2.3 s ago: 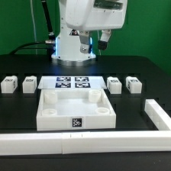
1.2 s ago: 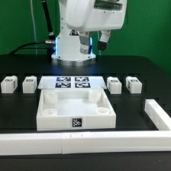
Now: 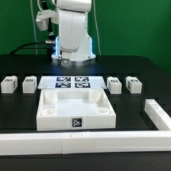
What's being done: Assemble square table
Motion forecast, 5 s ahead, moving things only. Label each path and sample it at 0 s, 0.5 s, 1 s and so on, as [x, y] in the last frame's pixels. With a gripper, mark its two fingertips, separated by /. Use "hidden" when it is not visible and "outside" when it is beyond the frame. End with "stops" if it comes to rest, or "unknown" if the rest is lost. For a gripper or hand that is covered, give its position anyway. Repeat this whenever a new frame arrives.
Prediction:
white square tabletop: [76, 109] [76, 109] [76, 109] [76, 109] [76, 109] [75, 110] [81, 111] [95, 113] [119, 118] [120, 120] [121, 120]
gripper: [65, 64]/[63, 55] [66, 74]/[63, 63] [71, 98]/[70, 84] [70, 99]/[69, 89] [72, 102]/[71, 91] [72, 98]/[71, 95] [72, 97]/[72, 96] [92, 99]/[92, 98] [111, 105]/[110, 104] [113, 108]/[112, 107] [114, 111]/[111, 103]

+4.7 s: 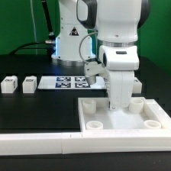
gripper: [113, 108]/[112, 107] [114, 113]/[111, 102] [115, 113]/[110, 101] [119, 91]/[120, 82] [127, 83]/[137, 77] [130, 80]/[148, 76] [132, 79]/[155, 76] [131, 78]/[154, 77] [130, 77]/[151, 76] [129, 79]/[151, 78] [128, 84]/[148, 84]

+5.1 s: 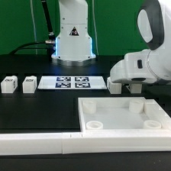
white tagged table leg: [134, 85] [134, 85] [135, 84] [135, 68] [137, 55] [139, 51] [142, 49] [148, 62] [153, 77] [159, 92] [158, 103]
gripper: [127, 84]/[148, 85] [129, 85]/[145, 85] [133, 85]/[142, 85] [133, 72]/[143, 72] [133, 52]/[144, 52] [132, 41]/[144, 40] [138, 46]/[152, 45] [141, 49]/[156, 48] [143, 58]/[158, 56] [152, 83]/[167, 81] [151, 95]/[166, 93]

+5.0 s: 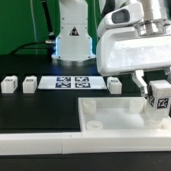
white tagged table leg: [158, 103] [157, 102] [159, 101] [157, 101] [155, 107] stops
gripper: [151, 95]/[166, 93] [150, 94]/[165, 92] [154, 93]/[168, 91] [150, 93]/[164, 91] [148, 100]/[162, 98] [147, 100]/[164, 98] [139, 101]/outside [141, 100]/outside [143, 97]/outside [137, 98]/[169, 92] [142, 107]/outside

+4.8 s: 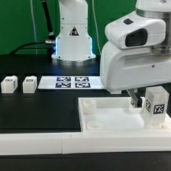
white tagged table leg: [156, 108] [156, 108] [153, 108] [153, 108] [152, 108] [151, 108] [151, 108] [151, 108] [153, 108] stops
gripper: [140, 106]/outside [148, 105]/[168, 102] [148, 102]/[164, 103] [145, 100]/[159, 104] [144, 100]/[151, 105] [143, 97]/[162, 105] [139, 98]/outside [135, 101]/[169, 99] [145, 100]/[161, 100] [146, 99]/[160, 102] [149, 98]/[157, 103]

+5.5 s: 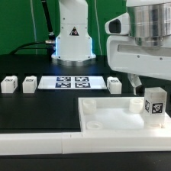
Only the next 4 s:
gripper: [142, 96]/outside [140, 100]/outside [148, 101]/[169, 101] [149, 101]/[165, 103] [155, 100]/[164, 105] [153, 99]/outside [145, 100]/outside [143, 103]/outside [150, 102]/[167, 102]

